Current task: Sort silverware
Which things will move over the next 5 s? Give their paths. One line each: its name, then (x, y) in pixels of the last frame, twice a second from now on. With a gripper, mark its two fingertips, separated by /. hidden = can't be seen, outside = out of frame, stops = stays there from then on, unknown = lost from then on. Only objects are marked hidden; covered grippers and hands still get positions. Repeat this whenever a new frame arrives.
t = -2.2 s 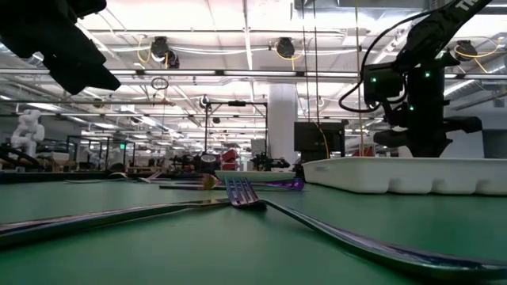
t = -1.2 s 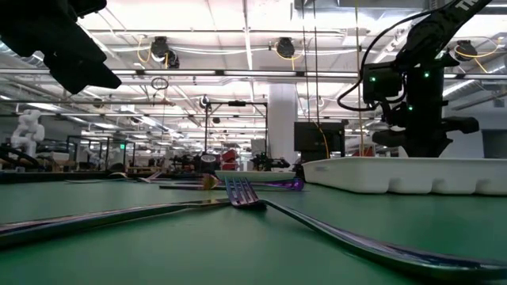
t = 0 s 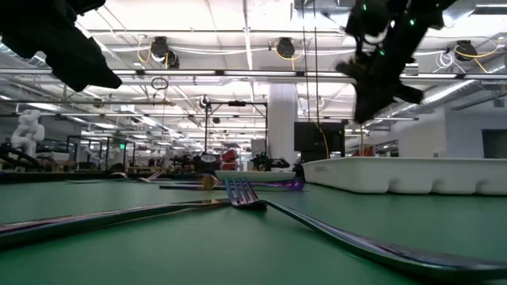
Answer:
robot's left gripper: (120, 83)/(102, 62) (113, 119)/(107, 107) (116, 125)/(113, 115) (130, 120)/(138, 116) (120, 126)/(131, 126) (137, 76)/(143, 71) (138, 88)/(144, 84) (127, 132)/(137, 130) (141, 139)/(139, 139) (128, 167)/(118, 167) (137, 170)/(128, 172)
robot's right gripper: (349, 120)/(354, 121) (267, 99)/(271, 103) (214, 143)/(218, 144) (192, 132)/(196, 133) (182, 132)/(185, 134) (145, 144)/(149, 146) (157, 157)/(161, 158) (216, 95)/(219, 96) (262, 50)/(264, 53) (265, 61)/(267, 64) (277, 65)/(278, 69)

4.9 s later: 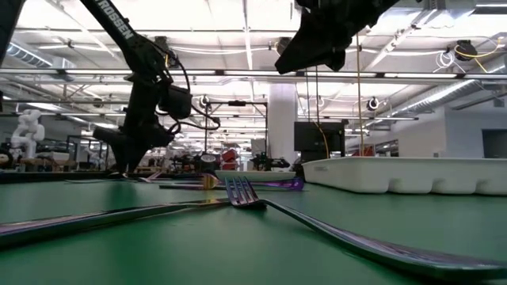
iridescent spoon: (128, 177) (128, 177) (129, 175) (132, 170) (147, 151) (173, 107) (196, 87) (202, 83) (189, 77) (181, 73) (199, 74)
iridescent fork: (120, 180) (120, 180) (126, 180) (140, 179) (146, 179) stops
robot's left gripper: (132, 170)/(123, 172) (134, 174)/(124, 176) (129, 178)/(123, 180) (126, 171)/(126, 172) (157, 153)/(157, 153) (180, 85)/(180, 85) (203, 92)/(203, 92) (220, 79)/(220, 79) (205, 86)/(205, 86) (195, 68)/(195, 68) (201, 72)/(200, 64)
robot's right gripper: (276, 66)/(278, 69) (286, 84)/(288, 87) (286, 83)/(287, 86) (285, 84)/(287, 86) (291, 91)/(293, 93) (292, 92)/(293, 93) (264, 13)/(262, 11) (234, 60)/(229, 46) (229, 74)/(221, 62) (224, 76)/(217, 67) (222, 76)/(222, 76)

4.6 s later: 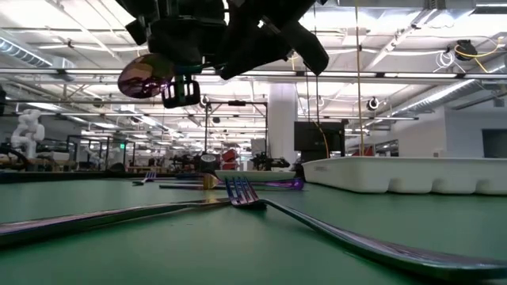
iridescent spoon: (181, 72) (203, 75) (290, 69) (344, 87) (377, 129) (407, 140) (424, 149) hidden hidden hidden hidden
robot's left gripper: (195, 68)/(195, 68) (208, 73)/(206, 61) (182, 50)/(177, 35) outside outside outside stops
robot's right gripper: (222, 74)/(217, 66) (232, 82)/(232, 82) (315, 76)/(315, 76) (348, 93)/(348, 93) (377, 135)/(377, 135) (419, 152)/(419, 152) (423, 153)/(423, 153) (421, 165)/(421, 165) (421, 165)/(425, 168) (431, 154)/(436, 156) (400, 112)/(404, 114)

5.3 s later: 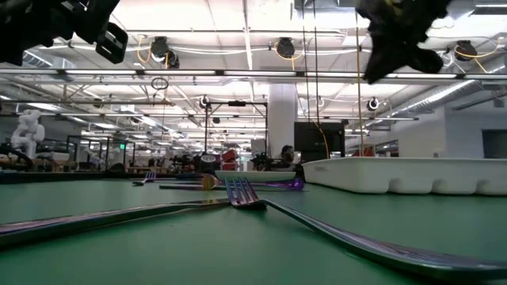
robot's right gripper: (362, 79)/(365, 82) (364, 61)/(366, 67) outside outside outside outside outside outside outside outside outside

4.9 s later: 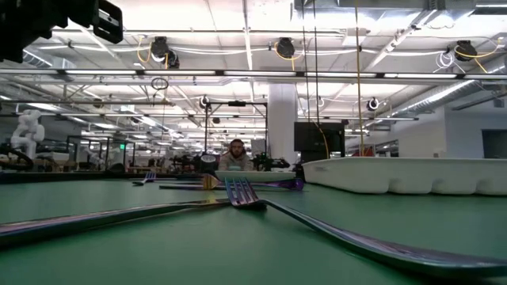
iridescent table knife: hidden hidden hidden hidden hidden hidden hidden hidden (466, 110) (450, 164) (440, 200)
robot's right gripper: outside outside outside outside outside outside outside outside outside (441, 102)/(441, 102) (430, 119)/(434, 121)

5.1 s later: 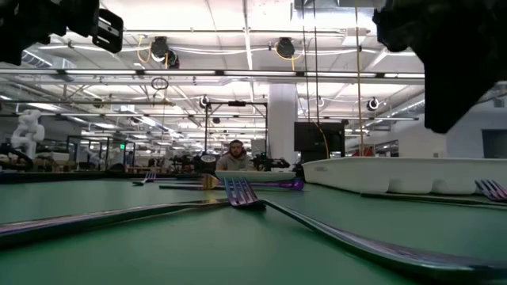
iridescent table knife: (440, 200) (440, 200) (440, 200) (437, 199) (431, 173) (427, 184) (424, 202) (424, 202) (424, 199) (426, 190) (424, 191)
robot's left gripper: outside outside outside outside outside outside (121, 2)/outside stops
robot's right gripper: (430, 132)/(437, 135) (454, 188)/(467, 187) (466, 220)/(474, 217) (464, 211)/(465, 210) (432, 158)/(432, 159) (440, 162)/(440, 162) (460, 200)/(460, 200) (453, 191)/(459, 192) (462, 223)/(463, 223) (437, 182)/(437, 182) (439, 186)/(439, 186)

